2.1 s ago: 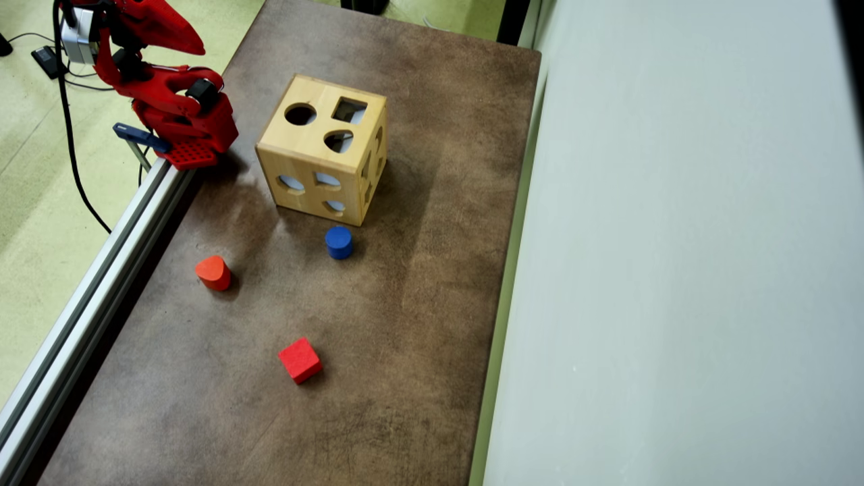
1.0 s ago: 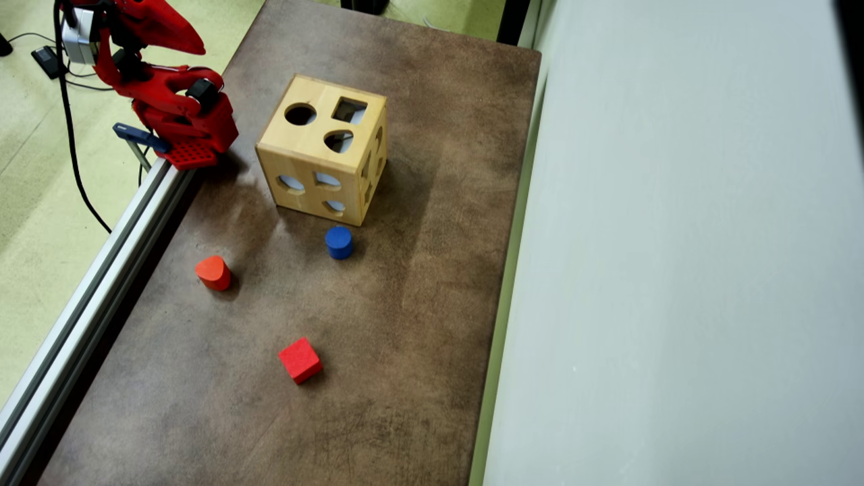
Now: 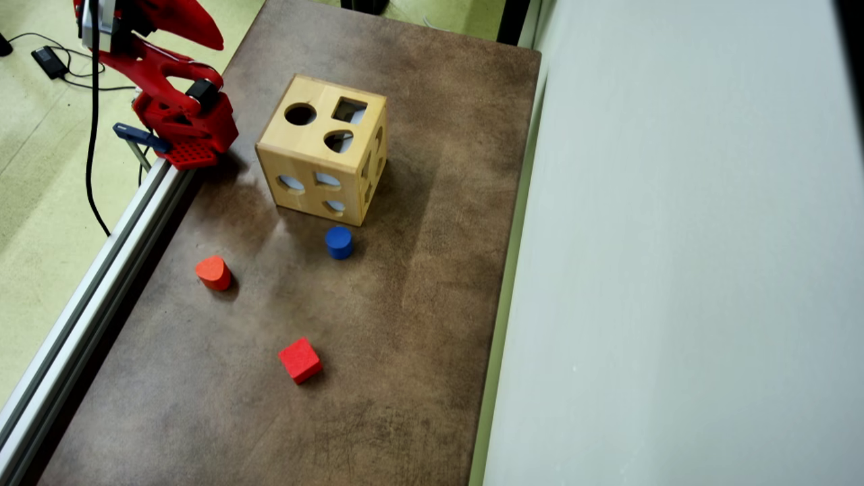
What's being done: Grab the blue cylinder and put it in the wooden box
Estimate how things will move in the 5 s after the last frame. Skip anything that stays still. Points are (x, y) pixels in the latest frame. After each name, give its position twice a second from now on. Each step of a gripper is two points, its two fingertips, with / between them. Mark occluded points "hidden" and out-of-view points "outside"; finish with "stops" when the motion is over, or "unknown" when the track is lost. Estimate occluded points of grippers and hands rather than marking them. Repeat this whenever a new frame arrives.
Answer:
gripper: (232, 53)/(233, 52) (283, 114)/(284, 114) (302, 212)/(303, 213) (326, 201)/(327, 201) (326, 221)/(328, 221) (320, 228)/(346, 240) (314, 232)/(346, 249) (312, 234)/(344, 251) (325, 246)/(357, 261) (329, 240)/(361, 254) (329, 241)/(359, 253)

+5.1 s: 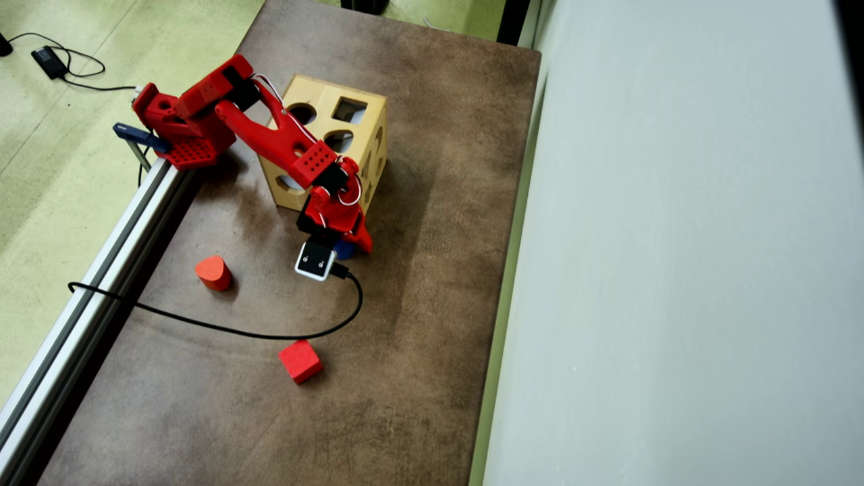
blue cylinder: (343, 243) (346, 247) (340, 226) (315, 159) (311, 117) (300, 109) stops
gripper: (329, 241)/(354, 251) (330, 242)/(345, 248) (335, 228)/(351, 233) (303, 158)/(319, 159) (304, 119)/(322, 119) (282, 111)/(300, 110) (279, 114)/(298, 113) (289, 103)/(307, 102) stops

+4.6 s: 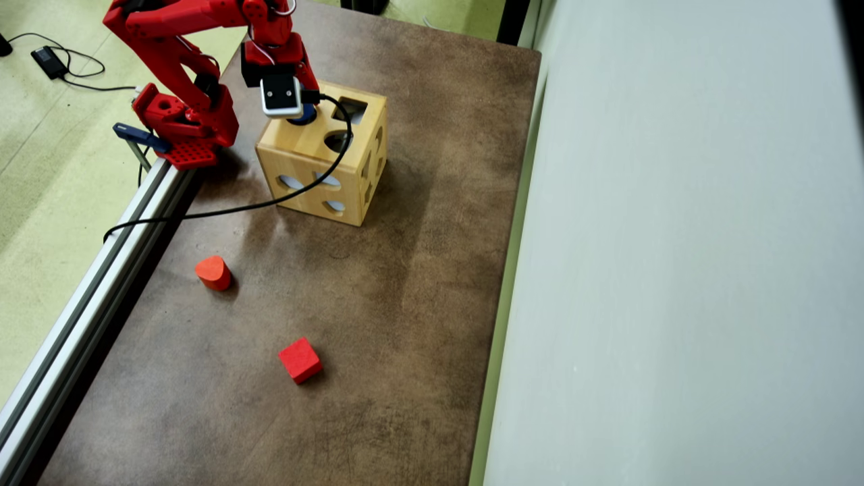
gripper: (287, 106)/(305, 105) (287, 106)/(306, 105) (286, 104)/(323, 101) (238, 56)/(249, 26) (225, 51)/(229, 17) (222, 56)/(224, 43) (221, 55)/(221, 54) stops

